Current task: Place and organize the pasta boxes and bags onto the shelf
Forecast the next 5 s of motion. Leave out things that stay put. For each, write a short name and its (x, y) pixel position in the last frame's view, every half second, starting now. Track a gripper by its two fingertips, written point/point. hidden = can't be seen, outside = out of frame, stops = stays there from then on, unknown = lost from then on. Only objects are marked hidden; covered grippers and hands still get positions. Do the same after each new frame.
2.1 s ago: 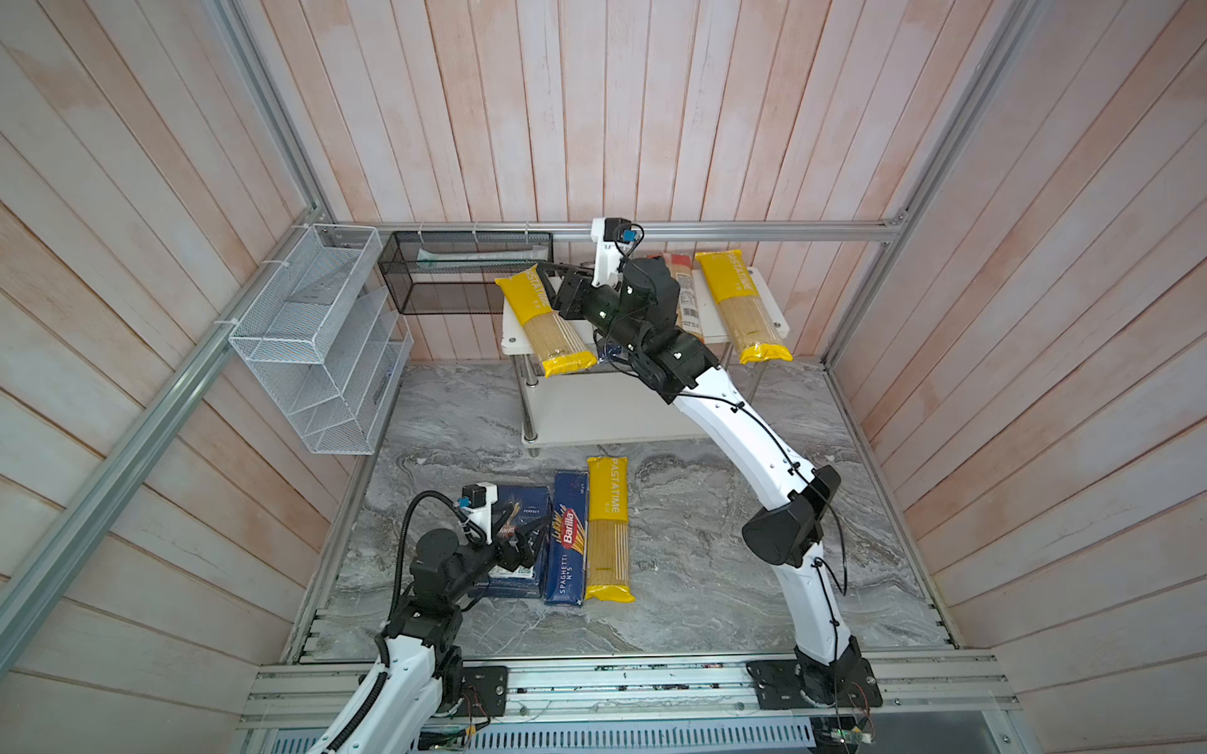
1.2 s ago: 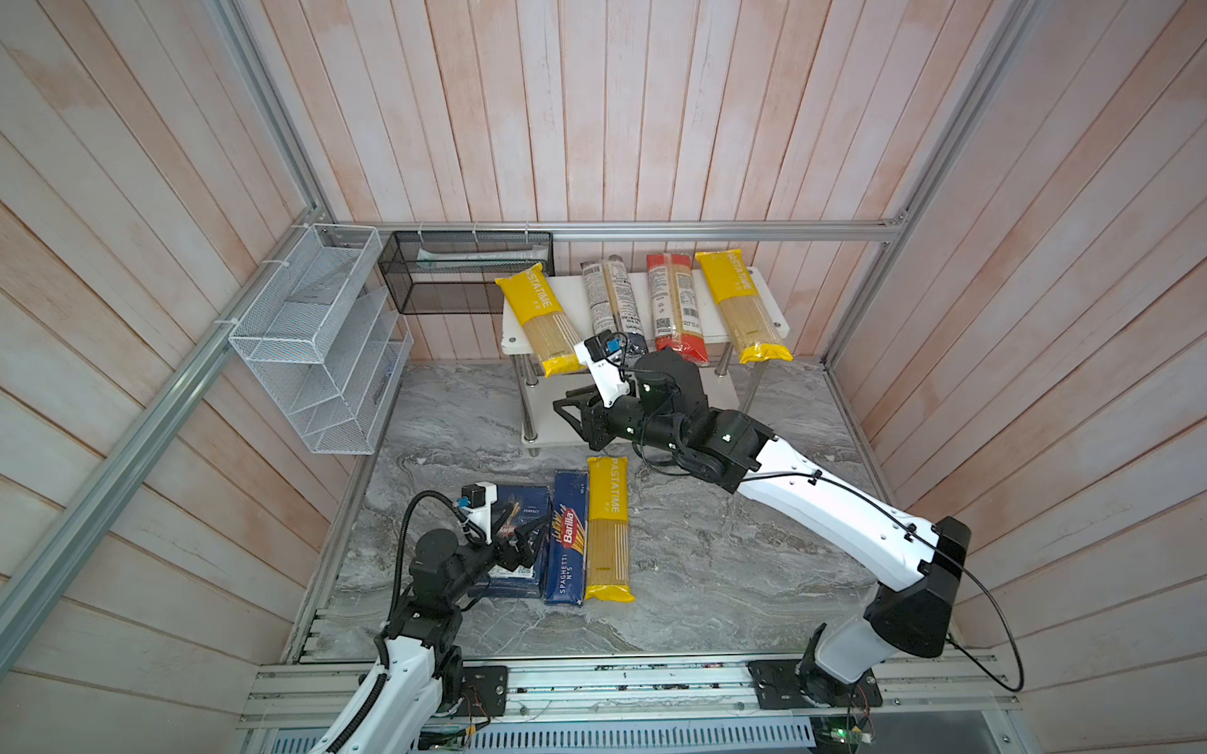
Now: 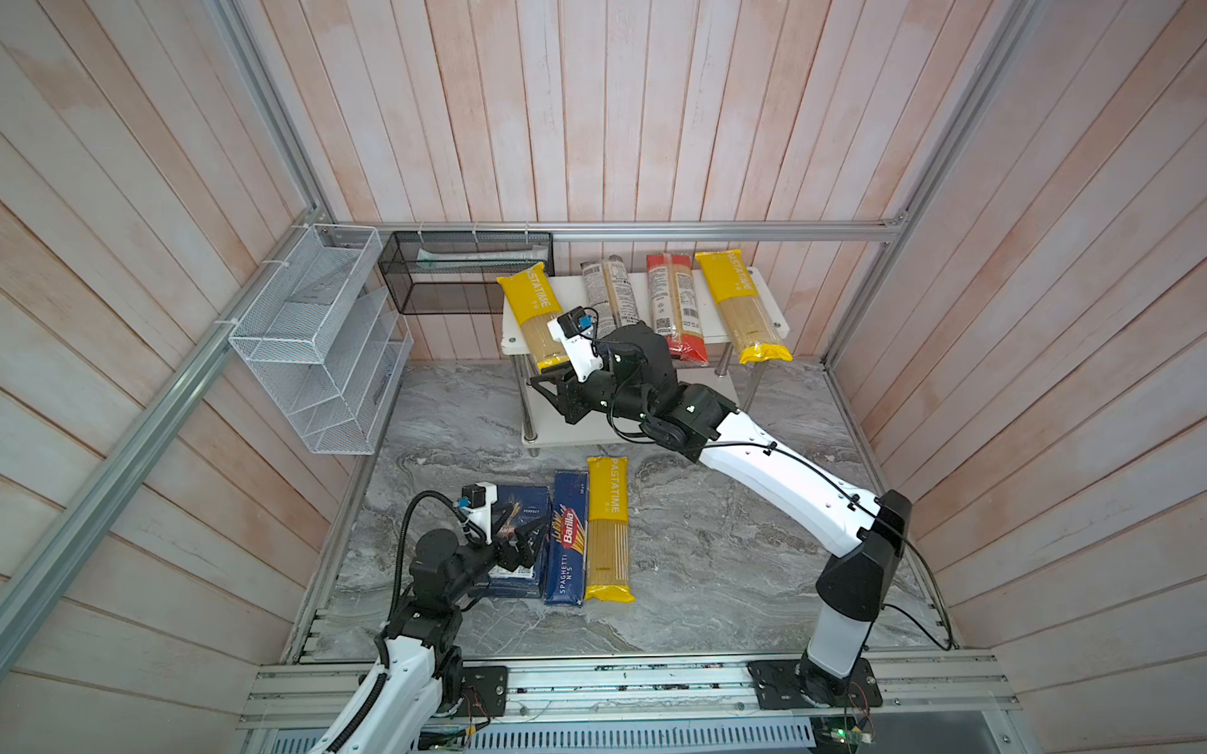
robot's left gripper: (513, 506)/(548, 518) (513, 506)/(548, 518) (513, 506)/(548, 518) (513, 506)/(548, 518) (513, 505)/(548, 518) (512, 504)/(547, 517) (508, 504)/(544, 516) (508, 504)/(544, 516) (496, 501)/(535, 499) (468, 522)/(505, 501) (470, 525)/(507, 509)
robot's right gripper: (531, 381)/(541, 374) (527, 386)/(537, 378) (547, 395)/(556, 386) (528, 383)/(538, 374) (501, 373)/(510, 365) (488, 384)/(497, 374) (601, 435)/(616, 425) (647, 506)/(679, 503) (628, 529)/(666, 527) (605, 535)/(644, 530) (596, 538)/(635, 533)

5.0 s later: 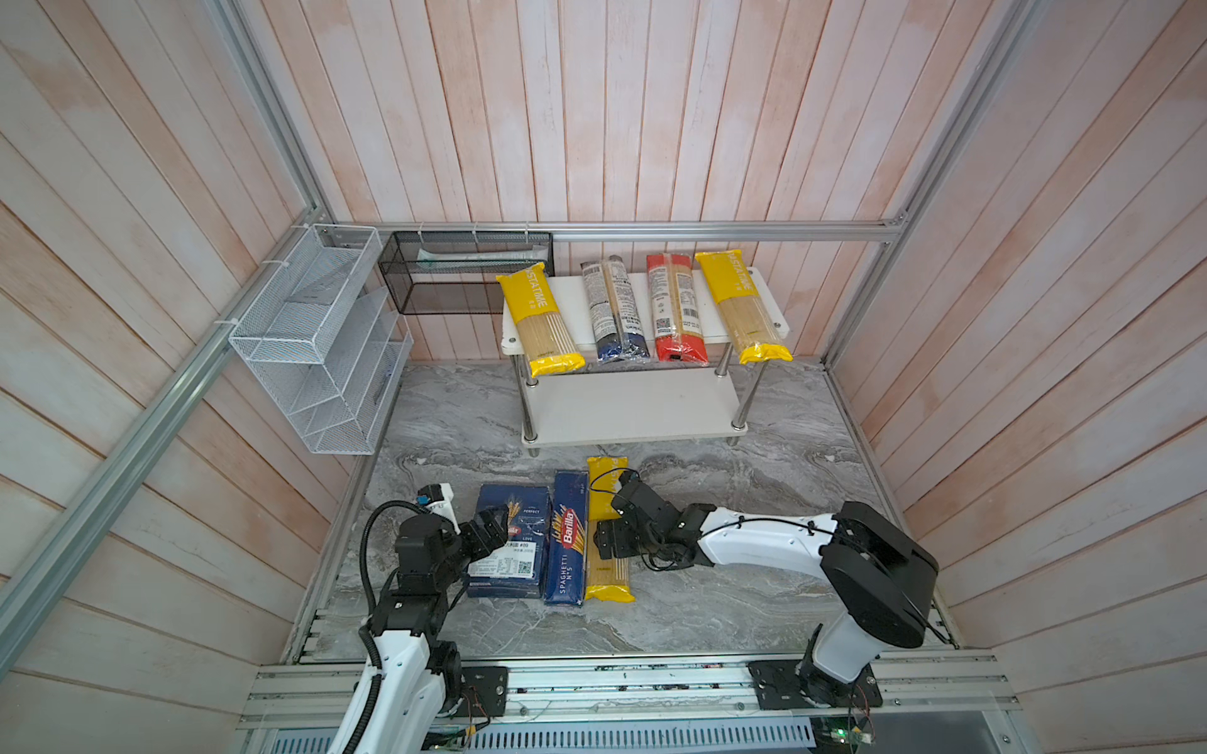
yellow spaghetti bag: (607, 530) (607, 530) (613, 530) (639, 528) (639, 528) (639, 528) (640, 527) (641, 526) (641, 524) (654, 523) (677, 498)
robot's right gripper: (596, 538)/(635, 533) (593, 540)/(632, 534) (602, 543)/(642, 537) (644, 542)/(685, 539) (629, 529)/(670, 519) (620, 545)/(661, 530) (624, 549)/(665, 534) (627, 546)/(659, 534) (635, 542)/(652, 535) (645, 541)/(656, 538) (671, 514)/(680, 513)

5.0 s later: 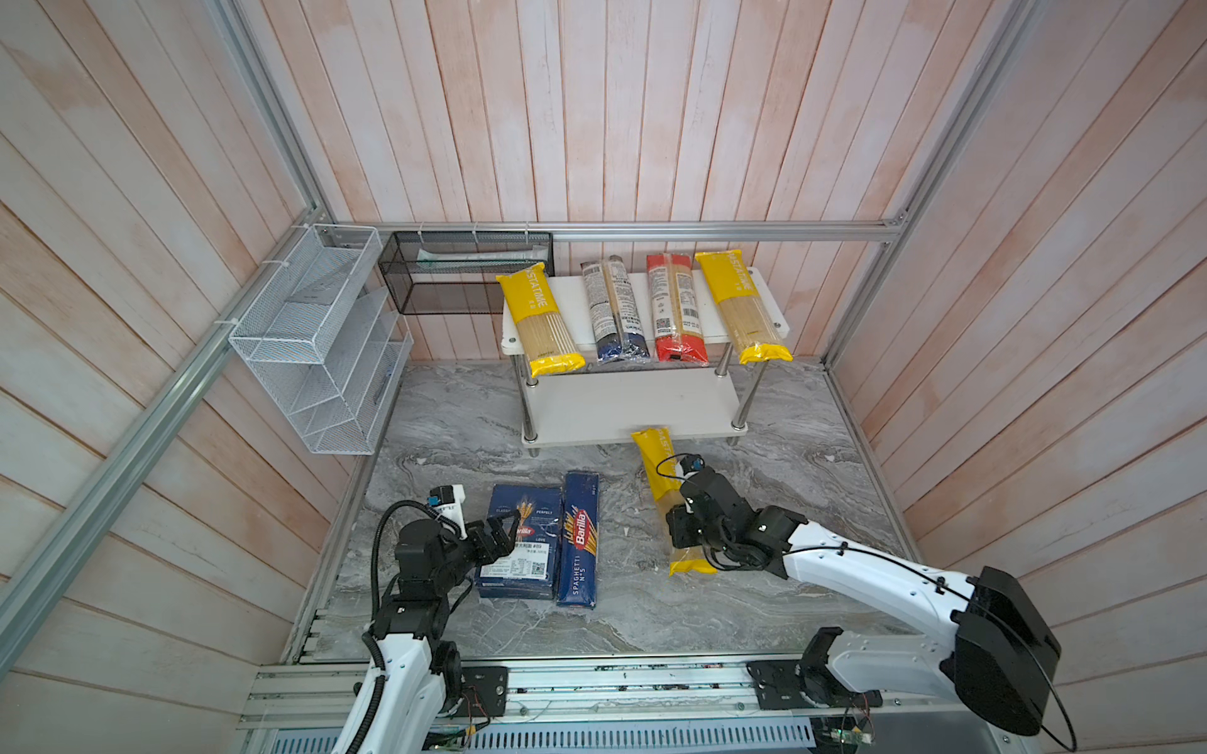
yellow spaghetti bag: (675, 500) (702, 483) (713, 458) (712, 440) (711, 422) (711, 415) (707, 406) stops
robot's right gripper: (669, 516)/(678, 514) (695, 497)/(705, 496) (707, 472)/(717, 471) (708, 450)/(717, 450) (704, 435)/(713, 435) (705, 429)/(714, 429) (699, 420)/(708, 421) (695, 417)/(713, 417) (703, 417)/(724, 419) (712, 455)/(732, 457) (694, 482)/(711, 484)

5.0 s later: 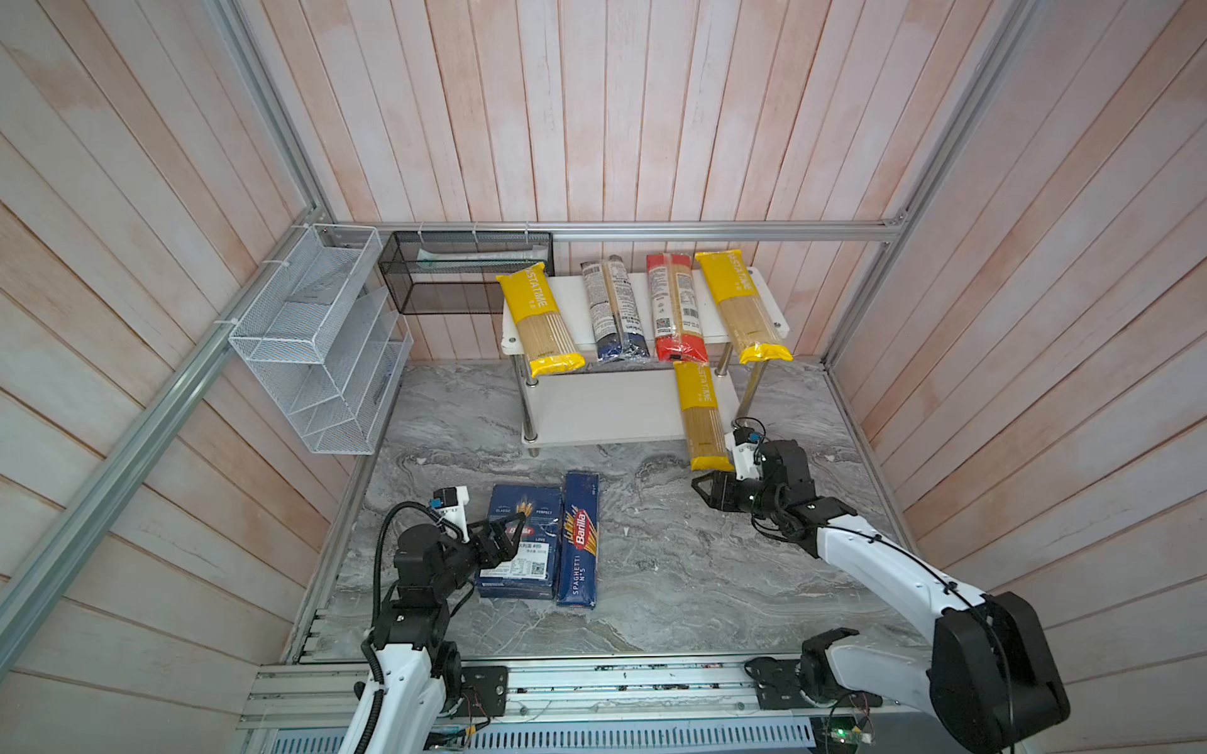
robot's right gripper: (693, 483)/(710, 485) (687, 487)/(703, 488) (684, 483)/(700, 484) (687, 467)/(704, 470) (694, 453)/(711, 456) (694, 442)/(711, 446) (697, 443)/(714, 446) (686, 477)/(704, 476) (632, 535)/(652, 531) (586, 546)/(611, 539) (579, 549)/(605, 542)

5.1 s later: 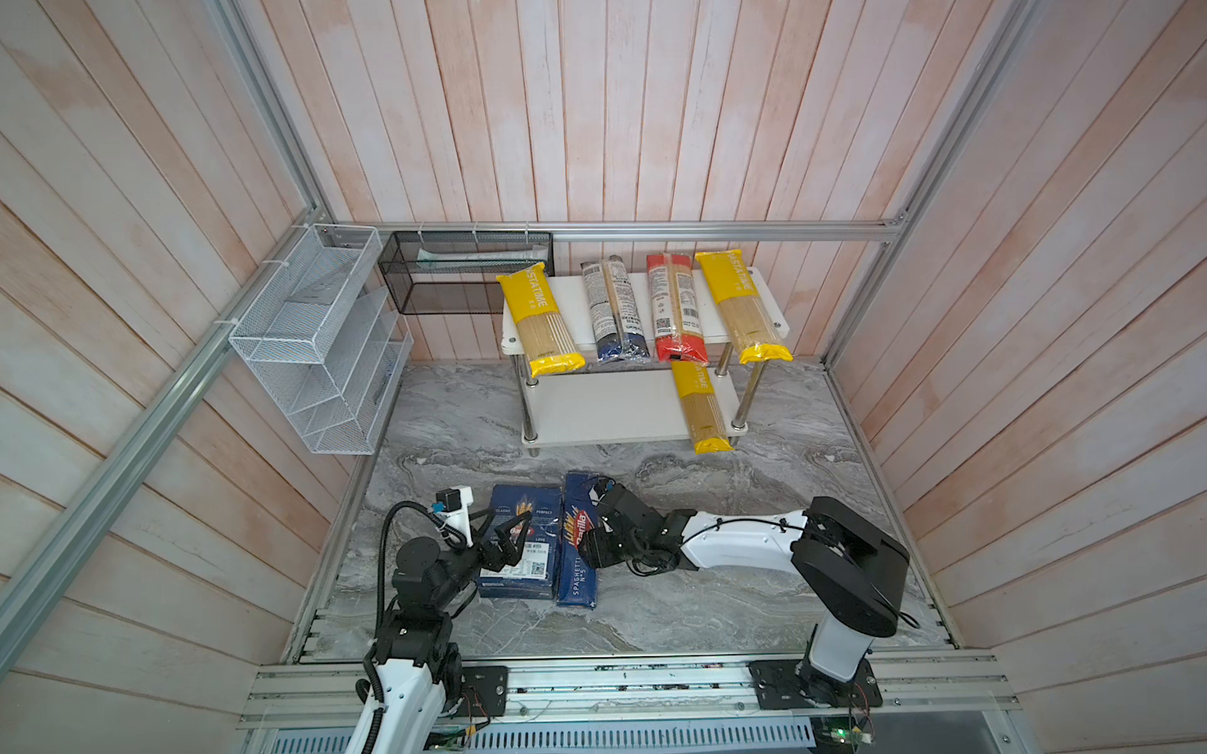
narrow blue Barilla spaghetti box: (579, 539) (581, 539) (592, 539) (592, 539) (592, 539) (593, 539) (597, 537) (612, 537) (625, 537) stops
robot's right gripper: (580, 549)/(606, 542) (600, 545)/(627, 539) (596, 555)/(627, 545) (578, 578)/(620, 559) (576, 580)/(619, 561) (580, 576)/(616, 562) (588, 571)/(614, 561) (612, 567)/(632, 560) (629, 550)/(647, 545) (632, 513)/(658, 510) (604, 542)/(644, 526)

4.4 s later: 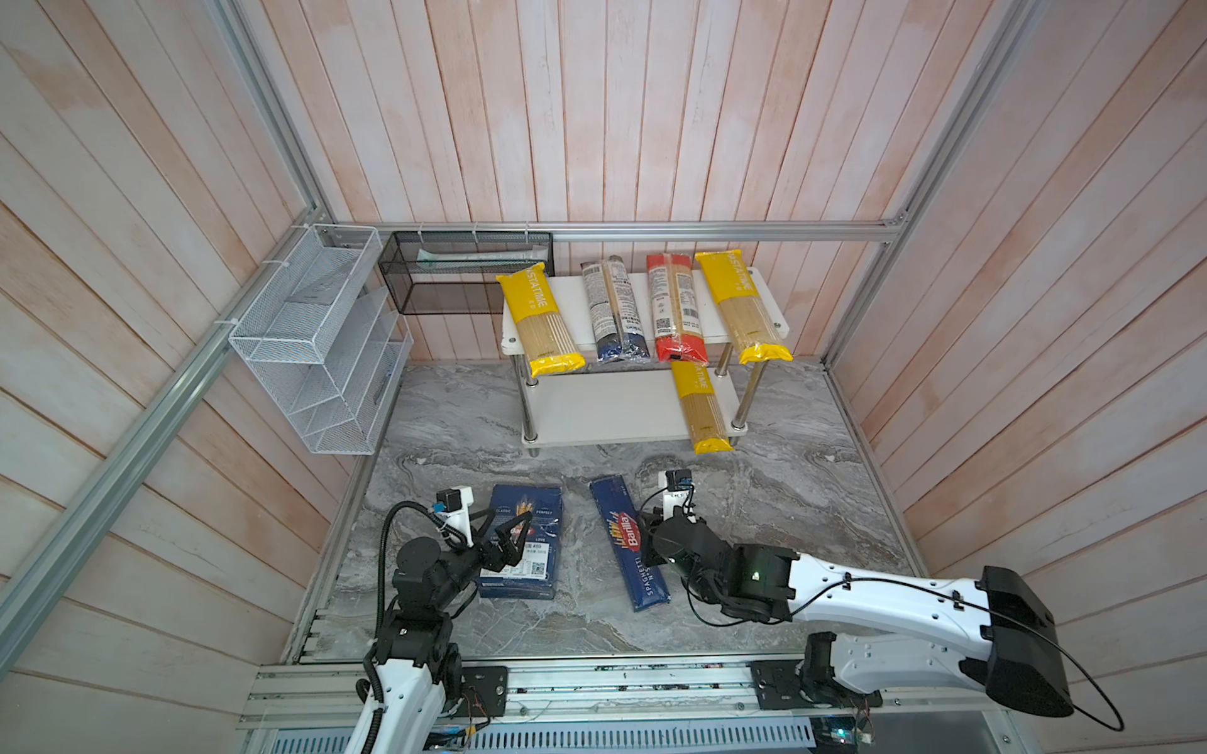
narrow blue Barilla spaghetti box: (628, 543) (628, 543) (628, 543) (628, 542) (630, 541) (634, 535) (643, 515) (671, 485) (682, 459) (678, 441) (675, 428)
robot's right gripper: (637, 513)/(653, 511) (608, 539)/(647, 524) (608, 553)/(647, 535) (610, 554)/(647, 538) (614, 548)/(640, 537) (622, 545)/(640, 538) (631, 518)/(648, 513) (660, 485)/(676, 483) (669, 460)/(686, 458) (665, 444)/(680, 443) (658, 426)/(673, 425)

